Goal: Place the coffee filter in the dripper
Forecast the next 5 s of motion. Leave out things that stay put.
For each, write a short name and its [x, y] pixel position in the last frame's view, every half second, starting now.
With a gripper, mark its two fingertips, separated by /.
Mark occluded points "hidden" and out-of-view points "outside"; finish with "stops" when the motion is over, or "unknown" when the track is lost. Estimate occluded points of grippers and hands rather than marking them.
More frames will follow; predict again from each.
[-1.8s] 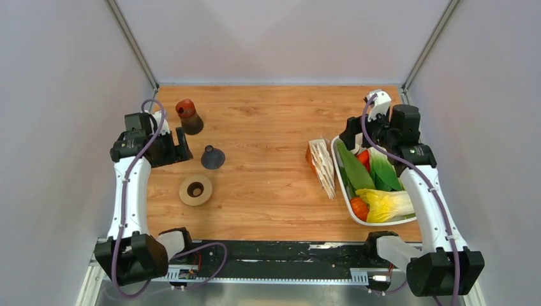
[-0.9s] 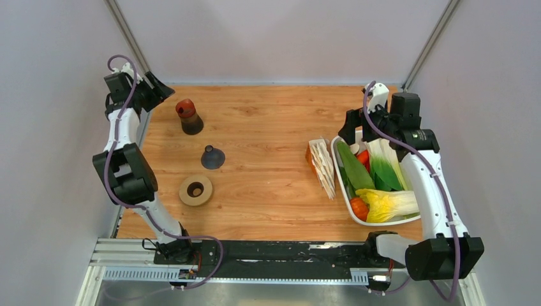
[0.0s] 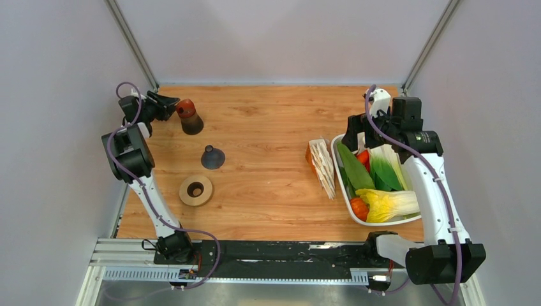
dark glass carafe with red rim: [189, 117] [202, 119] [225, 127] [246, 141] [262, 155] [275, 175] [280, 186] stops
robot's left gripper: [177, 106]/[179, 99] [195, 113]/[197, 105] [222, 117]/[225, 110] [242, 129]/[246, 123] [263, 145]/[267, 141] [280, 164]/[285, 162] [288, 170]/[294, 171] [266, 133]/[274, 141] [172, 164]/[188, 168] [172, 185]/[184, 187] [180, 191]/[186, 188]
robot's right gripper: [343, 141]/[366, 134] [344, 140]/[368, 133] [346, 143]/[370, 135] [347, 147]/[371, 140] [347, 151]/[371, 144] [348, 158]/[372, 150] [348, 160]/[372, 151] [343, 158]/[365, 147] [336, 151]/[355, 140] stops

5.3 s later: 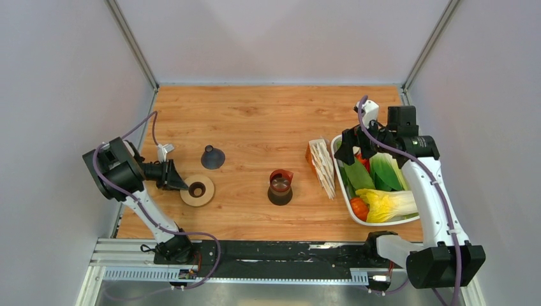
wooden ring holder: [197, 190] [217, 181] [249, 165] [271, 170] [278, 172] [281, 174] stops
robot's left gripper: [186, 189]/[188, 188] [184, 173]/[184, 173] [234, 160]/[234, 160] [267, 159]/[267, 159] [270, 166]/[270, 166] [269, 171]/[269, 171] [267, 174]/[270, 171] [256, 168]/[263, 164] [203, 135]/[215, 141] [202, 147]/[213, 155] [207, 148]/[216, 155]

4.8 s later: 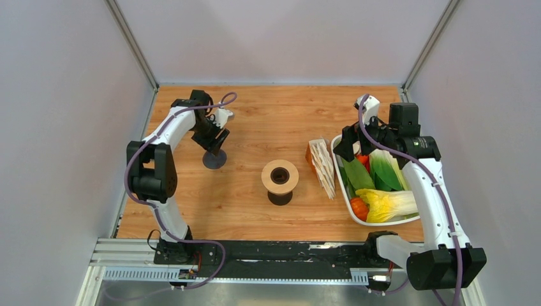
blue ribbed cone dripper: [214, 157] [214, 157] [219, 145] [231, 122] [242, 114] [246, 111] [255, 113] [269, 127] [284, 142] [284, 147] [282, 147]
robot's left gripper: [207, 148]/[217, 156] [210, 147]/[216, 151] [213, 142]/[218, 145] [219, 111]/[225, 113] [230, 106]/[235, 108] [234, 110]/[239, 111] [198, 82]/[211, 83] [235, 100]/[247, 111] [262, 121]/[272, 136] [273, 129]/[278, 136] [279, 136]/[279, 136]
robot's right gripper: [334, 150]/[352, 138] [334, 150]/[352, 138] [331, 142]/[349, 130] [300, 126]/[312, 124] [264, 116]/[271, 116] [256, 114]/[256, 114] [262, 116]/[262, 116] [289, 155]/[289, 155] [296, 157]/[296, 157] [292, 160]/[292, 160] [296, 165]/[290, 152]

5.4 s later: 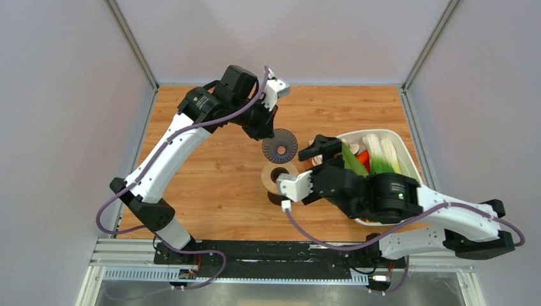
blue ribbed cone dripper: [280, 146] [277, 156] [274, 166] [276, 167] [279, 168] stops
robot's left gripper: [274, 136]/[274, 136] [259, 151]/[259, 151] [263, 162]/[263, 162] [268, 162]/[268, 162] [271, 163]/[271, 163] [270, 164]/[270, 164] [270, 164]/[270, 164] [270, 165]/[270, 165] [271, 166]/[271, 166] [271, 165]/[271, 165] [268, 163]/[276, 164]
robot's right gripper: [318, 165]/[317, 136] [334, 155]/[356, 128] [297, 153]/[316, 141] [289, 159]/[303, 154] [292, 163]/[303, 160] [291, 166]/[299, 163] [292, 169]/[293, 168] stops

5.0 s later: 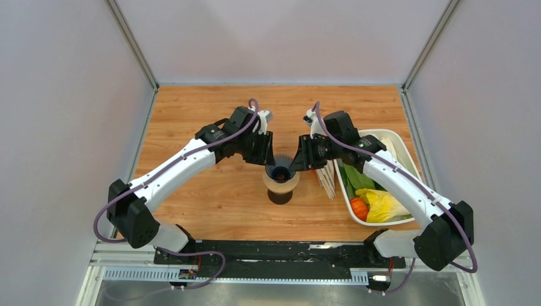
white paper coffee filter: [325, 166] [325, 166] [325, 166] [325, 166] [326, 158] [332, 129] [321, 106] [304, 101] [294, 106] [288, 112] [281, 113]
robot's left gripper: [268, 163]/[275, 164] [258, 142]/[274, 144] [246, 123]/[259, 127] [247, 124]/[259, 128] [242, 122]/[254, 125] [240, 118]/[253, 122] [255, 102]/[265, 109] [283, 101]/[289, 98] [285, 105]/[294, 97] [282, 109]/[293, 101] [283, 112]/[286, 110]
robot's right gripper: [289, 169]/[295, 168] [291, 153]/[307, 145] [331, 169]/[344, 158] [330, 168]/[339, 160] [331, 162]/[331, 162] [340, 135]/[340, 135] [344, 115]/[344, 115] [323, 109]/[323, 109] [296, 122]/[296, 122] [292, 125]/[292, 125] [284, 129]/[284, 129]

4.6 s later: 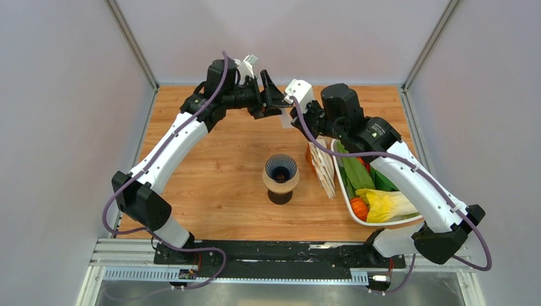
white paper coffee filter: [287, 112] [280, 113] [286, 121] [286, 122] [283, 128] [278, 136] [280, 115] [285, 113] [285, 118] [289, 128] [285, 132]
robot's left gripper: [281, 111]/[293, 104] [285, 112]/[285, 112] [281, 113]/[281, 113] [281, 115]/[281, 115] [285, 125]/[285, 125] [270, 137]/[270, 137] [271, 108]/[271, 108] [275, 104]/[275, 104] [278, 110]/[278, 110] [282, 117]/[282, 117] [280, 124]/[280, 124]
robot's right gripper: [292, 123]/[292, 123] [283, 130]/[284, 128] [305, 124]/[324, 102] [309, 133]/[314, 121] [307, 130]/[312, 116] [322, 150]/[327, 131] [311, 146]/[316, 128] [314, 126]/[318, 119] [309, 129]/[312, 122] [310, 128]/[315, 112] [308, 118]/[311, 107]

